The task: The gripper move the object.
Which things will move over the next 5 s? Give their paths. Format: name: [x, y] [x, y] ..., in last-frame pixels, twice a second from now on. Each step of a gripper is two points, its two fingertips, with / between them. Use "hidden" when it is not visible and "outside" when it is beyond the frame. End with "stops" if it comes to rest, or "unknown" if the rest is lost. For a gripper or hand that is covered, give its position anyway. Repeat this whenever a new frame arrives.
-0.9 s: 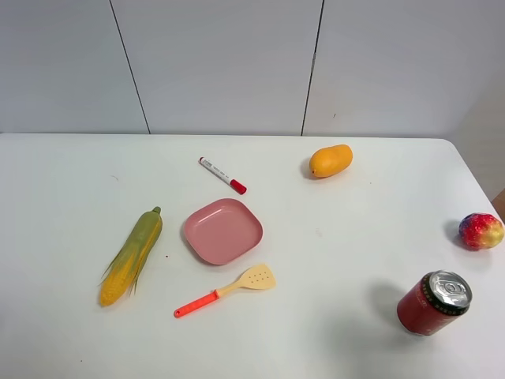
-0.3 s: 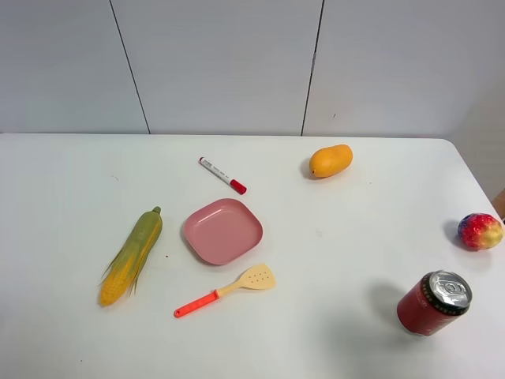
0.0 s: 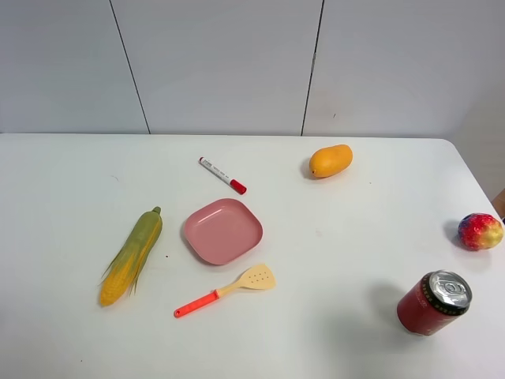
black robot gripper: outside outside [385, 80]/[443, 102] [351, 123]/[398, 152] [304, 127]/[346, 153] [299, 124]/[342, 149] [305, 124]/[350, 149] [313, 137]/[358, 159] [315, 151]/[360, 171] [316, 161]/[353, 176] [311, 157]/[340, 165]

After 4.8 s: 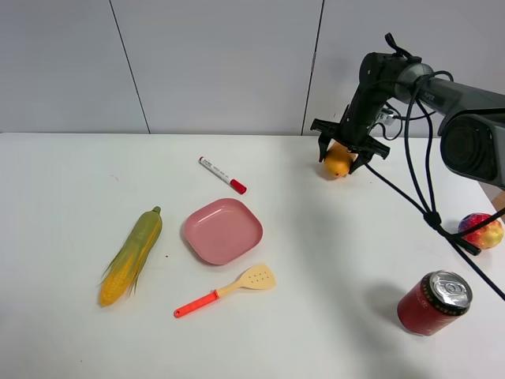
orange mango: [339, 158] [319, 143] [270, 139] [258, 163] [247, 187] [235, 211] [231, 225] [232, 231] stops
black robot gripper: [320, 162]/[350, 174] [300, 152]/[330, 155] [252, 154]/[283, 148] [243, 180]/[275, 171] [235, 207]/[266, 193] [227, 233]/[258, 216] [221, 243]/[255, 224] [224, 211]/[263, 192] [228, 159]/[271, 143] outside outside

